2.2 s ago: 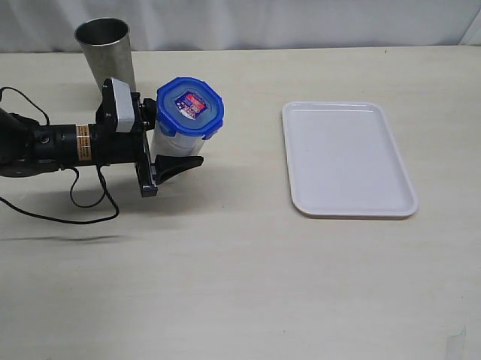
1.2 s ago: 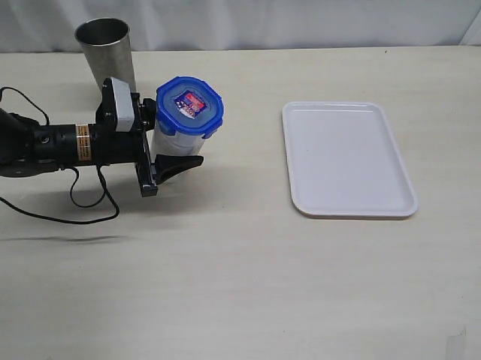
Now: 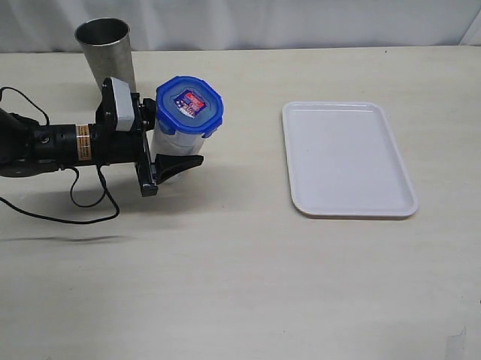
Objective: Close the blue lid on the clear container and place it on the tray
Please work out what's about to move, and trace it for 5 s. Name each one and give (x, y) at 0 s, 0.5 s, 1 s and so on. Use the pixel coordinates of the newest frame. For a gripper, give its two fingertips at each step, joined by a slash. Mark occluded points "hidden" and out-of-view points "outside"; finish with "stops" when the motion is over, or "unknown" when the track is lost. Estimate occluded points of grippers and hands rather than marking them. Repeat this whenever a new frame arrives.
clear container with blue lid: (186, 125) (183, 111) (286, 94) (283, 80) (279, 56) (289, 57) (292, 57) (344, 85) (361, 69) (349, 95) (349, 111)
robot's left gripper: (191, 118)/(202, 158) (189, 103)/(206, 139) (271, 89)/(286, 129) (269, 57)/(252, 98) (296, 44)/(262, 80) (304, 42)/(268, 76) (307, 41)/(275, 79) (327, 72)/(344, 116) (357, 62)/(389, 87) (342, 88)/(372, 108) (344, 104)/(373, 125)

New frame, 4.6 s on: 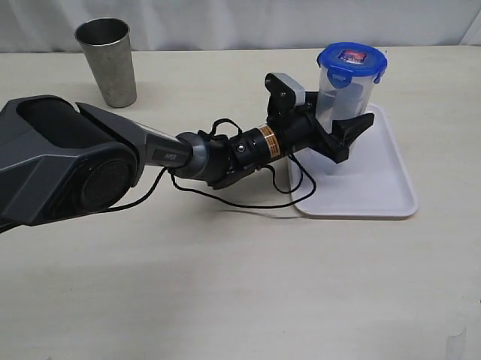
clear container with blue lid: (347, 100) (349, 112) (349, 116) stops
robot's left gripper: (342, 94)/(373, 115) (344, 105)/(374, 126) (336, 107)/(374, 139) (335, 105)/(371, 142) (337, 111)/(371, 150) (321, 124)/(344, 165) (301, 125)/(319, 162) (274, 120)/(284, 147) (262, 101)/(272, 123) (235, 58)/(247, 76) (148, 10)/(169, 30)

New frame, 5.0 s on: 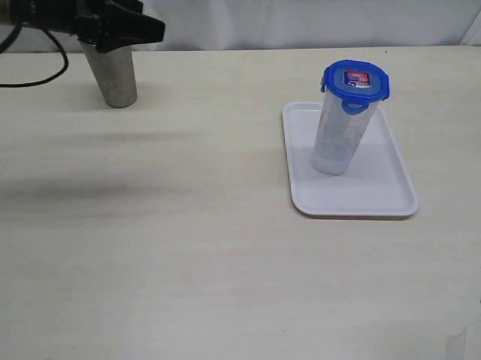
robot's left gripper: (148, 10)/(169, 30) outside outside outside outside outside outside outside outside outside outside

